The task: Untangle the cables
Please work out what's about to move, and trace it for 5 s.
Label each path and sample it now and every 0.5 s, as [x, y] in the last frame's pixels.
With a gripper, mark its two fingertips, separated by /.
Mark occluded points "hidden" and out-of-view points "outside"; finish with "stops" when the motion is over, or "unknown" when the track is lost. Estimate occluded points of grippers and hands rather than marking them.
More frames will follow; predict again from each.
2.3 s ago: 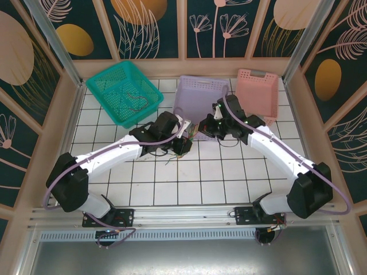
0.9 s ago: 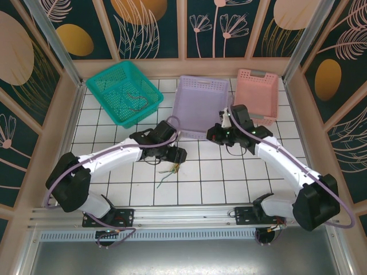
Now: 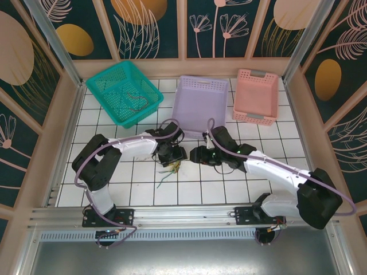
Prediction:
red cable: [176, 161] [177, 157] [190, 132] [196, 131] [198, 130] [199, 127] [200, 127] [199, 128] [206, 125] [205, 120] [204, 120]
yellow cable: [175, 164] [177, 160] [189, 139] [193, 138] [195, 136] [196, 133] [196, 134] [197, 135] [204, 130] [206, 124] [206, 123]
green cable: [169, 172] [171, 168] [186, 146] [190, 145] [192, 143] [194, 137] [194, 138] [192, 142] [200, 141] [201, 137] [200, 138]
green cable: [173, 165] [175, 161] [188, 135] [193, 134] [195, 132] [197, 130] [197, 131] [196, 135] [203, 129] [203, 124] [202, 125]
robot's left gripper: [172, 163]/[183, 159] [177, 159]/[178, 159] [195, 134]/[195, 134] [198, 138]/[199, 138] [200, 137]/[200, 137] [200, 133]/[201, 134] [196, 136]/[197, 137] [192, 140]/[193, 141] [205, 130]/[205, 130] stops
robot's right gripper: [190, 157]/[197, 159] [197, 153]/[203, 155] [197, 135]/[201, 139] [203, 120]/[205, 126] [197, 123]/[197, 123] [207, 124]/[207, 125] [206, 131]/[207, 132] [227, 119]/[232, 129] [215, 123]/[218, 127] [211, 116]/[211, 116] [213, 115]/[213, 115]

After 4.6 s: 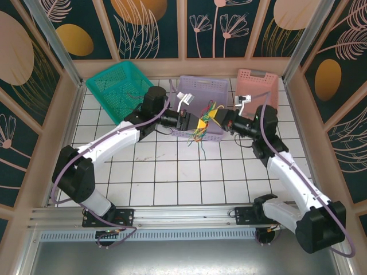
red cable: [205, 119] [203, 121] [203, 121] [204, 115] [205, 109] [207, 107] [210, 109] [206, 111] [202, 115] [200, 121] [201, 124]
yellow cable: [206, 123] [206, 124] [206, 123] [207, 115] [208, 108] [206, 103] [200, 104] [195, 106] [193, 110] [195, 116] [198, 120]
green cable: [201, 136] [200, 138] [200, 139] [203, 133] [207, 127] [207, 124] [202, 123] [197, 124] [193, 126] [192, 130] [193, 133]
green cable: [203, 123] [202, 126] [201, 126] [203, 119] [205, 112] [204, 107] [197, 106] [193, 108] [191, 111] [192, 116] [195, 120]
robot's left gripper: [204, 126]/[205, 126] [207, 131]/[208, 131] [203, 123]/[203, 123] [209, 105]/[209, 105] [209, 107]/[209, 106] [207, 108]/[207, 107] [196, 107]/[196, 107] [189, 108]/[189, 107] [192, 114]/[192, 114] [194, 118]/[194, 118] [195, 123]/[196, 123]
robot's right gripper: [210, 113]/[210, 114] [214, 118]/[214, 118] [227, 105]/[230, 111] [224, 101]/[222, 111] [213, 100]/[210, 108] [214, 105]/[214, 105] [221, 109]/[221, 109] [218, 110]/[218, 111] [217, 116]/[217, 116] [221, 124]/[223, 127] [213, 121]/[214, 123]

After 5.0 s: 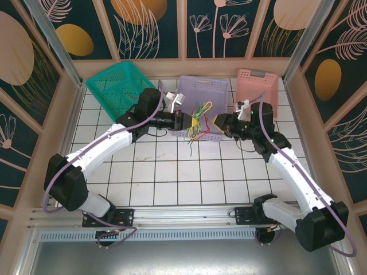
red cable: [201, 124] [204, 120] [205, 117] [205, 117] [206, 119] [208, 121] [200, 133] [188, 137] [194, 130] [200, 122] [203, 116]
yellow cable: [198, 120] [200, 115] [201, 112] [201, 111] [197, 112] [191, 113] [183, 130] [161, 149] [156, 149] [151, 149] [149, 150]
green cable: [193, 133] [196, 130] [198, 127] [198, 127] [194, 127] [187, 125] [178, 139] [158, 164] [153, 162] [148, 161] [146, 160]
green cable: [195, 120] [197, 116] [198, 112] [198, 112] [195, 113] [189, 115] [181, 131] [157, 155] [154, 153] [151, 152] [149, 151]
robot's left gripper: [195, 123]/[196, 123] [198, 117]/[198, 117] [199, 115]/[199, 114] [199, 114]/[200, 114] [192, 113]/[193, 112] [186, 115]/[187, 115] [178, 133]/[179, 133] [157, 149]/[159, 149] [141, 152]/[145, 153] [147, 132]/[159, 133] [162, 114]/[173, 104]
robot's right gripper: [213, 121]/[215, 123] [211, 128]/[212, 132] [206, 125]/[207, 128] [205, 123]/[205, 125] [214, 129]/[214, 129] [226, 128]/[226, 128] [215, 131]/[215, 131] [207, 138]/[208, 138] [221, 129]/[221, 129] [225, 123]/[225, 123] [224, 119]/[225, 119]

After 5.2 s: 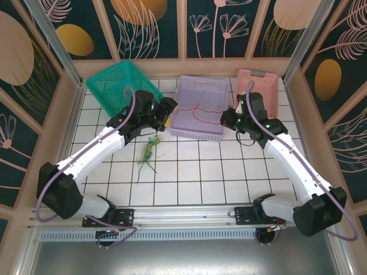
red cable: [202, 115] [202, 114] [193, 118] [182, 128] [178, 133] [176, 132] [175, 130] [173, 131] [171, 131] [167, 129] [151, 116]
robot's left gripper: [170, 119]/[176, 106] [180, 110]/[180, 106] [170, 102]/[170, 101] [170, 86]/[170, 86] [173, 89]/[174, 88] [138, 78]/[146, 68] [171, 117]/[177, 107] [177, 114]/[181, 107] [175, 116]/[179, 109] [180, 110]/[181, 110] [171, 92]/[171, 91]
robot's right gripper: [223, 118]/[223, 118] [220, 116]/[220, 116] [217, 120]/[217, 120] [192, 141]/[192, 141] [183, 146]/[183, 146] [189, 138]/[189, 138] [188, 128]/[188, 128] [184, 127]/[184, 127] [184, 127]/[184, 127] [176, 133]/[176, 133] [181, 128]/[187, 128]

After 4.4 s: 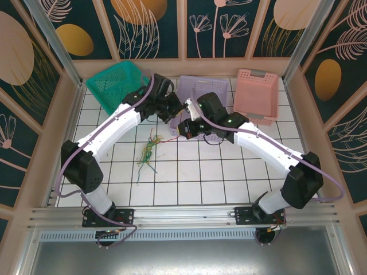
red cable: [170, 132] [154, 119] [138, 106] [128, 99] [126, 99] [123, 100] stops
yellow cable: [149, 150] [149, 150] [149, 150] [149, 150] [149, 150] [149, 150] [150, 145] [161, 134] [174, 129] [176, 131] [177, 132]
green cable: [146, 160] [146, 160] [146, 160] [146, 160] [146, 160] [146, 160] [151, 156] [167, 147] [180, 146] stops
green cable: [149, 151] [149, 151] [149, 151] [149, 151] [149, 151] [149, 151] [151, 148] [163, 140] [175, 137] stops
robot's left gripper: [180, 109]/[181, 109] [176, 102]/[176, 102] [141, 65]/[141, 65] [129, 85]/[134, 79] [123, 89]/[131, 80] [144, 148]/[157, 145] [147, 146]/[148, 146] [157, 129]/[158, 129] [173, 130]/[173, 130] [175, 132]/[175, 132] [175, 133]/[176, 133]
robot's right gripper: [178, 130]/[178, 130] [177, 133]/[182, 132] [192, 117]/[199, 117] [195, 121]/[202, 122] [199, 126]/[205, 127] [193, 135]/[199, 135] [195, 137]/[201, 137] [199, 125]/[204, 126] [182, 127]/[186, 128] [180, 118]/[183, 119] [180, 119]/[182, 120]

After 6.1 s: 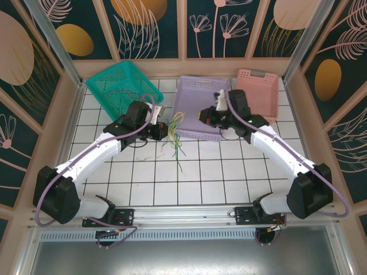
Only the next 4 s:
yellow cable: [175, 129] [174, 130] [173, 131] [171, 131] [161, 127] [152, 124] [151, 109] [140, 113] [141, 146]
green cable: [176, 146] [176, 146] [177, 146] [178, 145] [180, 139] [182, 134] [189, 122] [187, 133] [190, 153]
green cable: [171, 135] [171, 135] [170, 135] [168, 135] [159, 132] [151, 129] [146, 115] [136, 118] [138, 138]
robot's left gripper: [168, 130]/[168, 130] [157, 137]/[158, 137] [166, 133]/[167, 133] [164, 131]/[164, 131] [156, 127]/[156, 127] [128, 128]/[128, 128] [129, 121]/[130, 120] [117, 101]/[118, 101] [114, 149]/[115, 149]
robot's right gripper: [199, 117]/[199, 117] [209, 115]/[209, 115] [178, 139]/[183, 141] [178, 138]/[178, 138] [198, 133]/[198, 133] [208, 139]/[208, 139] [209, 133]/[209, 133] [200, 126]/[200, 126] [201, 160]/[201, 160]

